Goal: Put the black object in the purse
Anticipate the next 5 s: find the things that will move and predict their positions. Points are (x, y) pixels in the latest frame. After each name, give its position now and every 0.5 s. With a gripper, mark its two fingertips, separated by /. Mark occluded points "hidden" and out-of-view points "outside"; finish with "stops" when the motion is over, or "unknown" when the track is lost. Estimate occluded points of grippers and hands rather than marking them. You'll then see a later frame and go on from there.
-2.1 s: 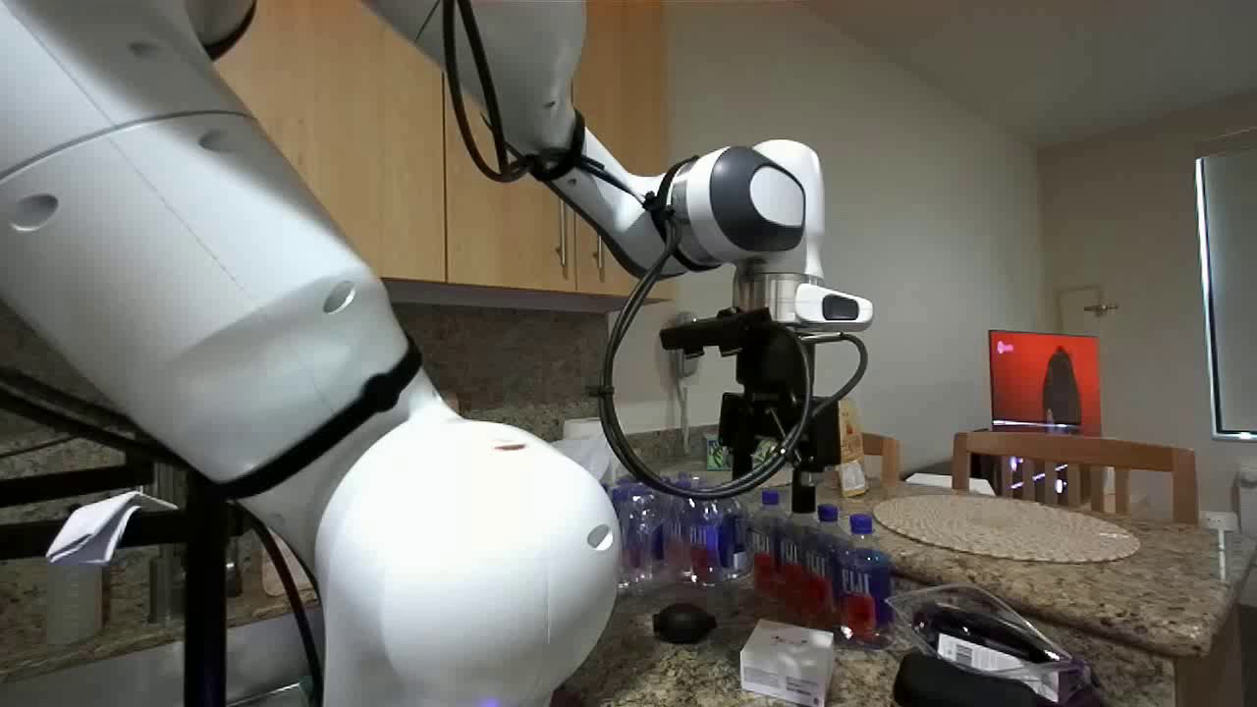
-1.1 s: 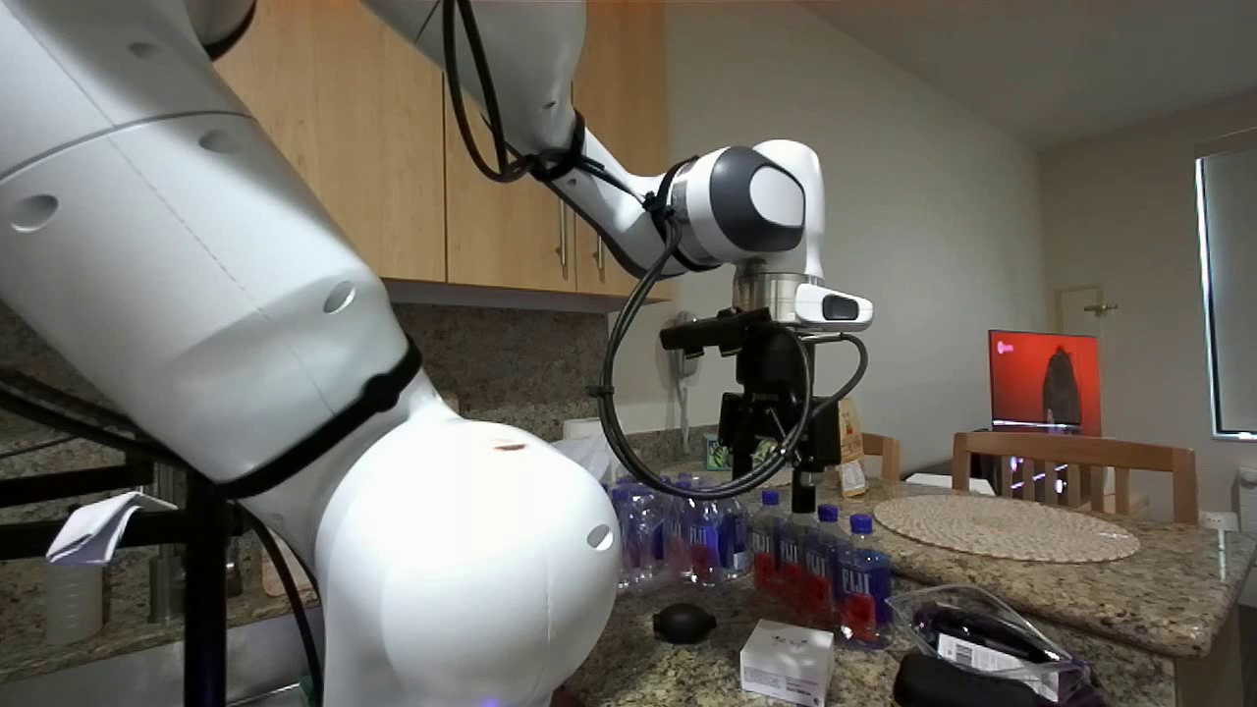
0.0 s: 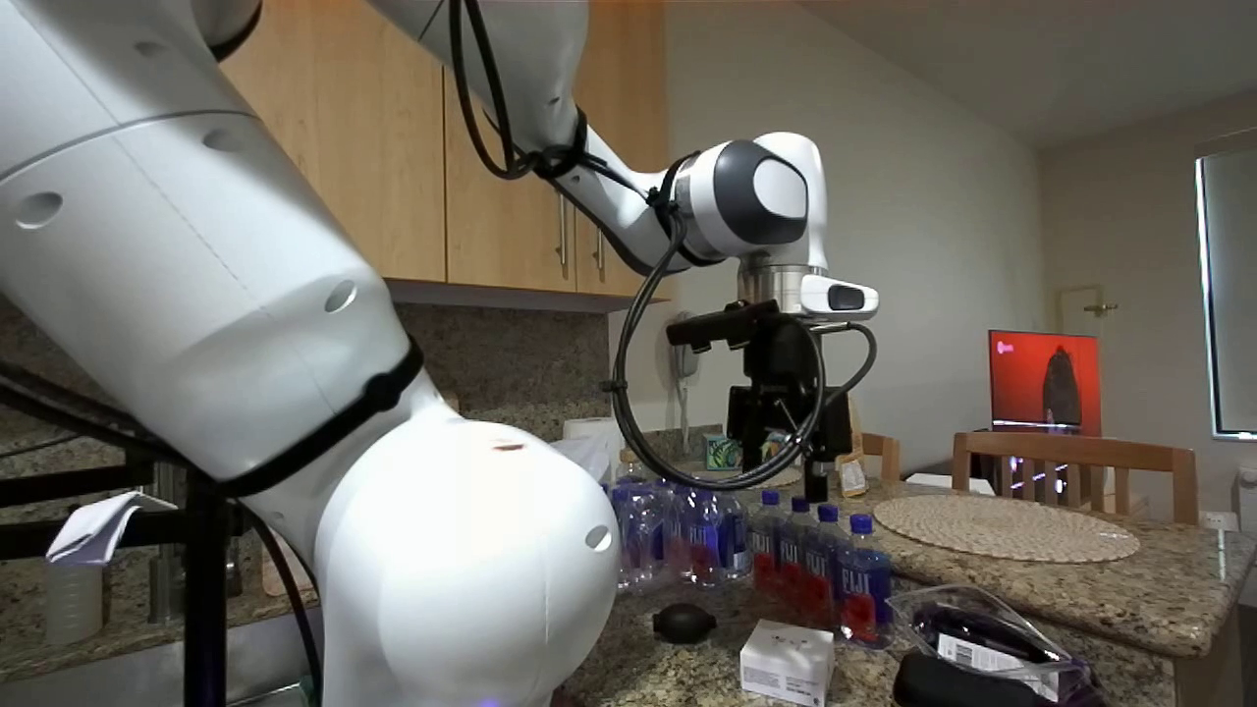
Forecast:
gripper: (815, 501)/(757, 486) (811, 488)/(754, 476) (756, 484)/(704, 477) (700, 499)/(658, 489) (698, 499)/(656, 487) (656, 586)/(629, 556) (678, 593)/(668, 553) (684, 610)/(680, 564) (660, 634)/(661, 590) (652, 620)/(654, 586) (648, 606)/(650, 590)

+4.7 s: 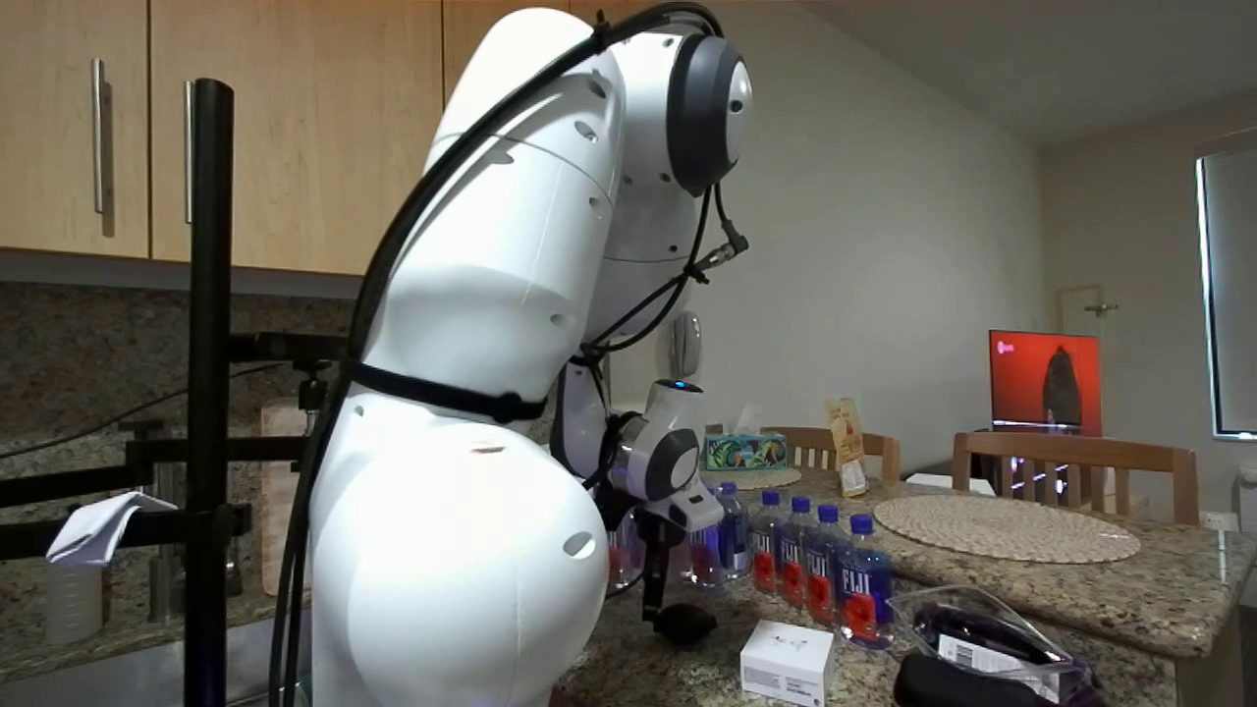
black rubber air blower: (685, 623) (685, 623) (685, 623) (685, 623) (685, 623) (685, 623) (685, 623) (685, 626) (684, 624) (681, 592) (677, 549)
gripper: (649, 617)/(652, 591) (647, 592)/(648, 585) (643, 591)/(644, 583) (661, 601)/(663, 576) (665, 613)/(670, 582) (674, 608)/(675, 580) (675, 632)/(676, 603) (671, 643)/(671, 625) (671, 636)/(671, 631) (670, 603)/(670, 600) (671, 560)/(671, 557)

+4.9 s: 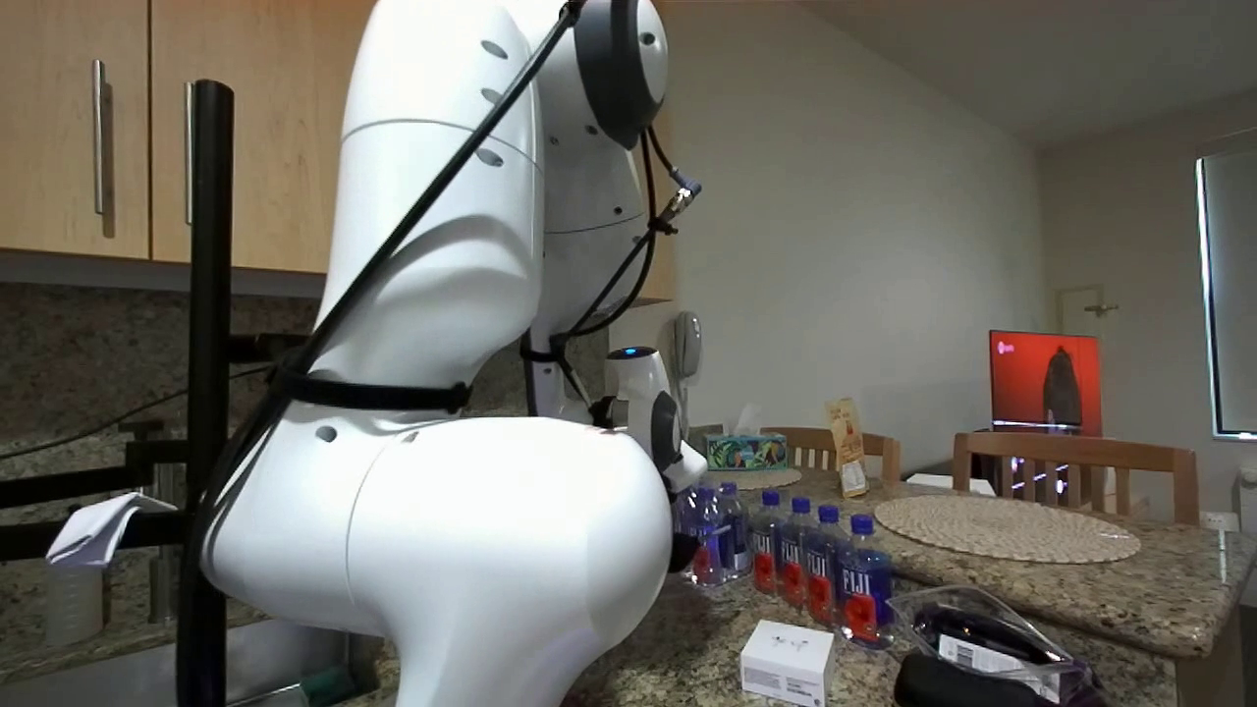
black rubber air blower: (674, 552) (700, 534) (804, 498) (931, 536) (926, 539) (914, 539) (912, 544) (918, 551) (929, 560) (940, 569) (919, 589)
gripper: (666, 563)/(666, 560) (693, 552)/(694, 548) (785, 505)/(785, 501) (931, 551)/(931, 546) (915, 564)/(914, 559) (867, 533)/(866, 529) (881, 549)/(880, 545) (902, 570)/(902, 565) (904, 577)/(904, 572) (922, 577)/(923, 573) (872, 581)/(873, 577)

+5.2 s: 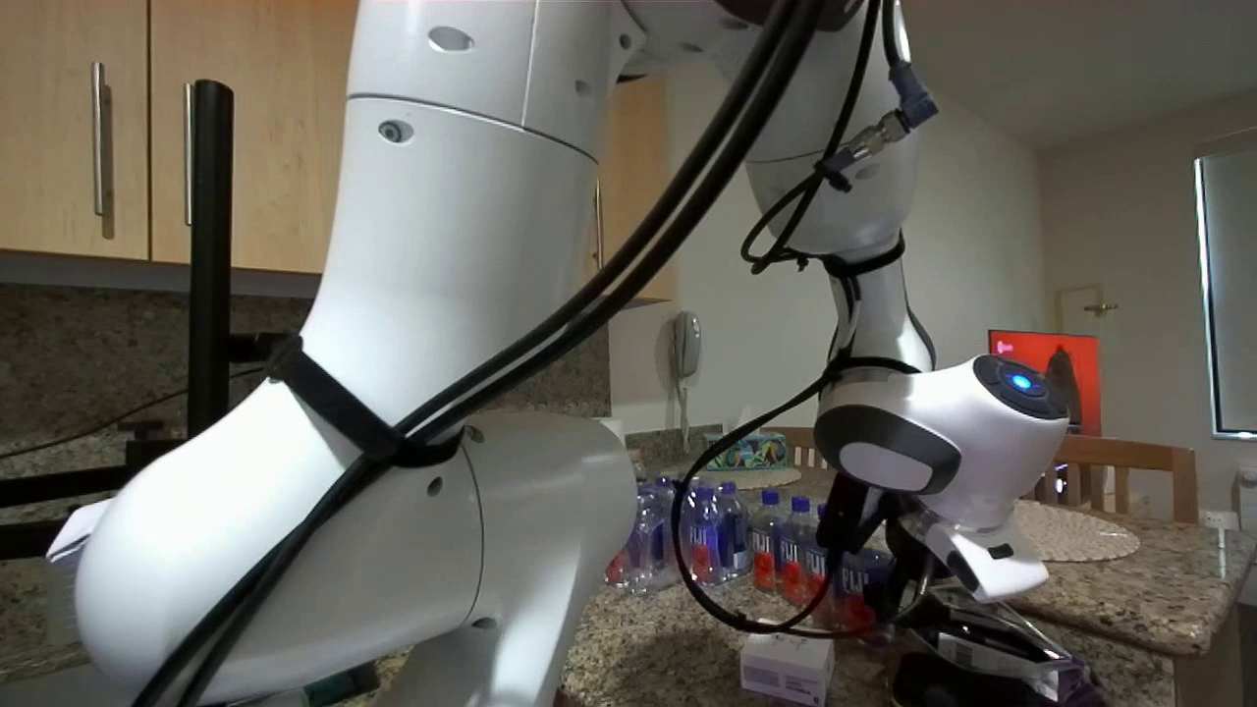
black rubber air blower: (915, 609) (913, 624) (922, 624) (950, 624) (974, 629) (986, 625) (993, 612) (997, 602) (955, 630) (949, 637) (948, 640)
clear plastic purse: (988, 642) (992, 646) (993, 649) (999, 652) (1007, 652) (1014, 643) (1019, 630) (1021, 625) (982, 643) stops
gripper: (886, 607)/(886, 602) (892, 629)/(892, 625) (897, 631)/(898, 627) (936, 626)/(936, 622) (962, 647)/(962, 642) (963, 639)/(964, 627) (965, 618)/(967, 577) (981, 602)/(984, 544) (946, 591)/(949, 537) (919, 587)/(927, 542) (871, 558)/(863, 525)

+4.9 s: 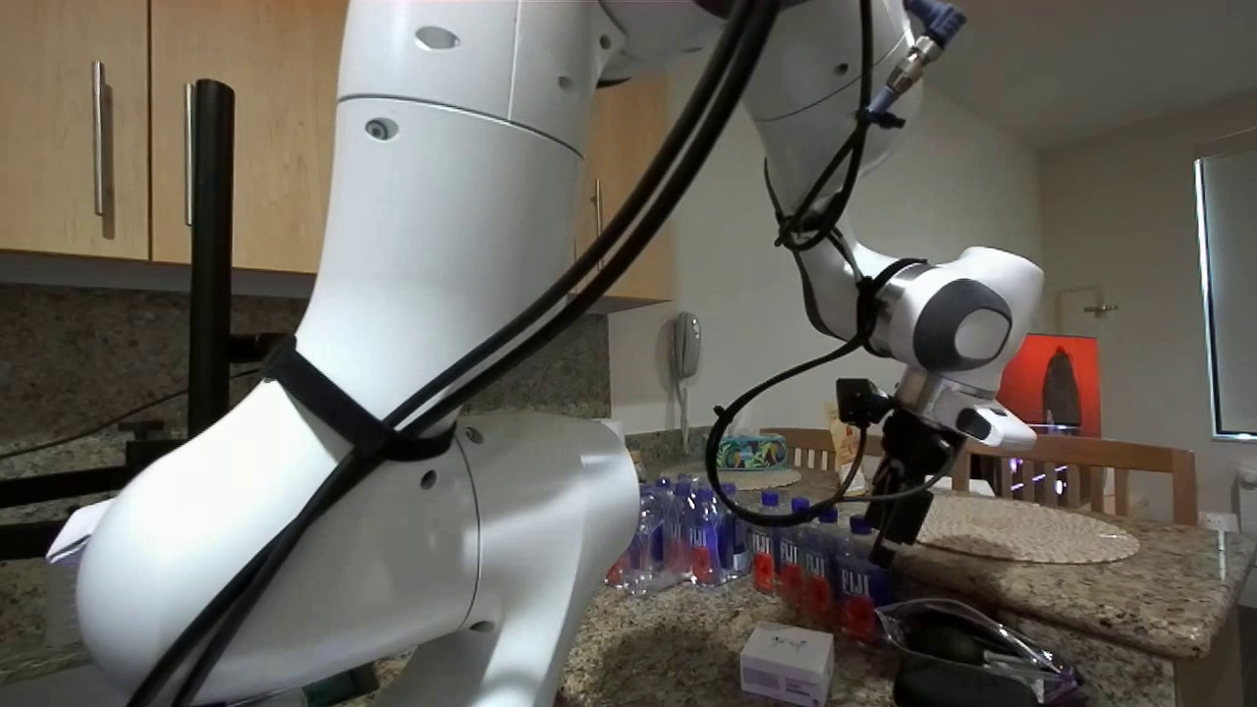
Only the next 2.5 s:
gripper: (880, 563)/(873, 528) (826, 545)/(803, 524) (806, 523)/(764, 525) (783, 477)/(736, 500) (793, 491)/(741, 487) (778, 525)/(727, 499)

